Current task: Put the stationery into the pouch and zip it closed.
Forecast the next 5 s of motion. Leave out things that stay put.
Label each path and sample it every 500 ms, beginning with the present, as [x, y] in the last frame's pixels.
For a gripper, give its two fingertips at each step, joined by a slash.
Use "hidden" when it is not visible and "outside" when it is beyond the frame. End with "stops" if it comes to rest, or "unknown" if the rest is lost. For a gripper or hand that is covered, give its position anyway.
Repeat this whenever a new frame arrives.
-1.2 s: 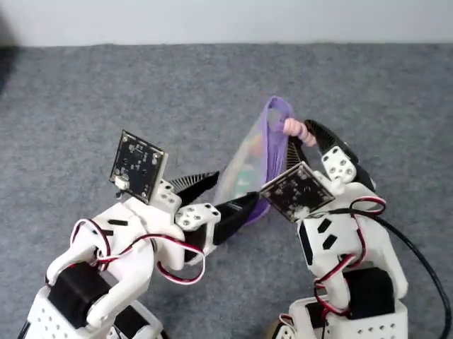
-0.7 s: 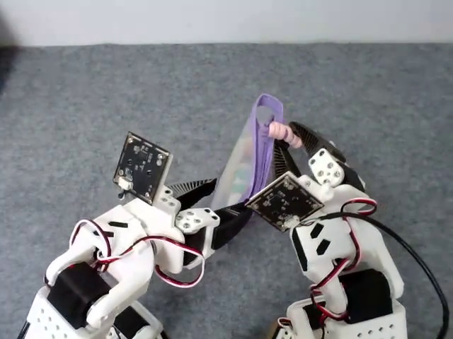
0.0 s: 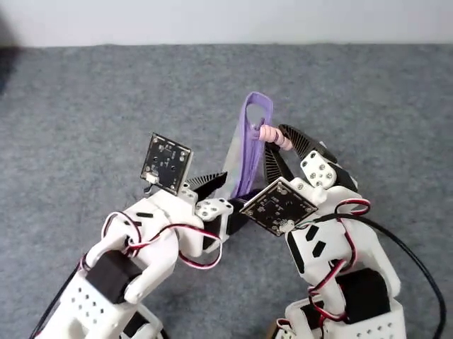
clear pouch with purple trim: [245, 154] [249, 156] [253, 158] [256, 162] [252, 167] [263, 190] [277, 217] [281, 226] [278, 222] [280, 225] [290, 238]
left gripper: [227, 172]/[263, 189] [228, 170]/[252, 181] [228, 168]/[241, 172] [228, 171]/[239, 174] [222, 177]/[234, 181] [182, 178]/[208, 177] [135, 178]/[177, 171] [104, 188]/[155, 175] [86, 206]/[138, 186] [81, 208]/[135, 187] [81, 208]/[134, 186]
right gripper: [268, 137]/[280, 125] [288, 125]/[299, 114] [307, 114]/[319, 103] [330, 99]/[341, 87] [351, 100]/[362, 90] [353, 138]/[362, 129] [349, 183]/[358, 176] [346, 201]/[354, 195] [343, 201]/[352, 197] [348, 199]/[358, 194] [359, 218]/[395, 225]

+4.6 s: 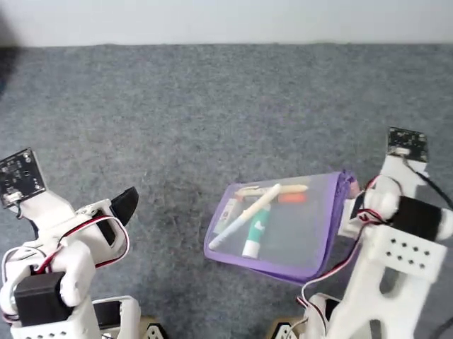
clear pouch with purple trim: [280, 226] [293, 242] stops
left gripper: [81, 208]/[134, 186] [81, 208]/[134, 186] [81, 208]/[130, 188] [84, 207]/[113, 195] [100, 207]/[109, 204] [125, 215]/[130, 214] [147, 224]/[152, 222] stops
right gripper: [349, 199]/[360, 194] [361, 223]/[403, 233] [330, 225]/[369, 227] [317, 224]/[346, 222] [307, 221]/[318, 217] [300, 229]/[306, 225] [294, 238]/[301, 235] [293, 239]/[300, 237] stops

